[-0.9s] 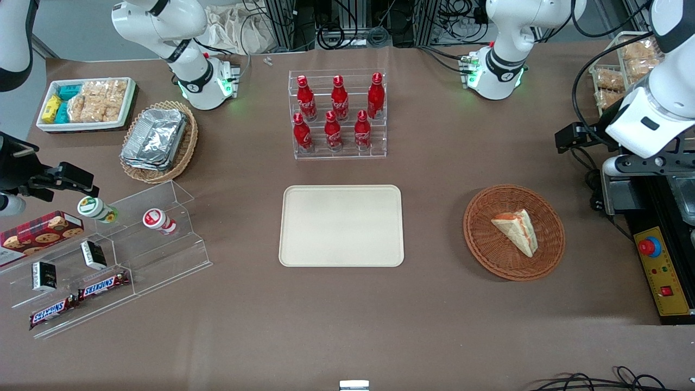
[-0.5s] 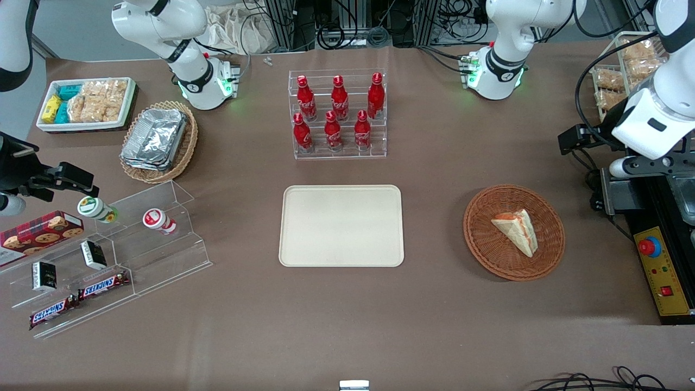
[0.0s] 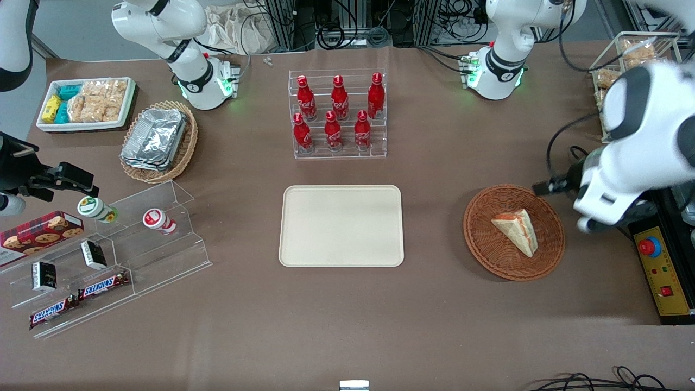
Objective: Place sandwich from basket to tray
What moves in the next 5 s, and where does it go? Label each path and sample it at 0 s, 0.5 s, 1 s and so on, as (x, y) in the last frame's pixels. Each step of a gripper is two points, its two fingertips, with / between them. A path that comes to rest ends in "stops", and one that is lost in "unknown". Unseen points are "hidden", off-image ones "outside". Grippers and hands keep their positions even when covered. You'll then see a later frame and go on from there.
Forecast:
triangular sandwich: (517, 230) (517, 230) (517, 230) (516, 220) (487, 192) (407, 199) (387, 216) (378, 230) stops
gripper: (538, 193)/(575, 181) (523, 225)/(549, 209) (510, 231)/(529, 215) (521, 213)/(531, 207) (477, 174)/(485, 173) (399, 181)/(405, 181) (378, 209)/(383, 210) (368, 220)/(391, 219) (413, 211)/(449, 202) (495, 169)/(537, 164) (577, 131)/(624, 129)

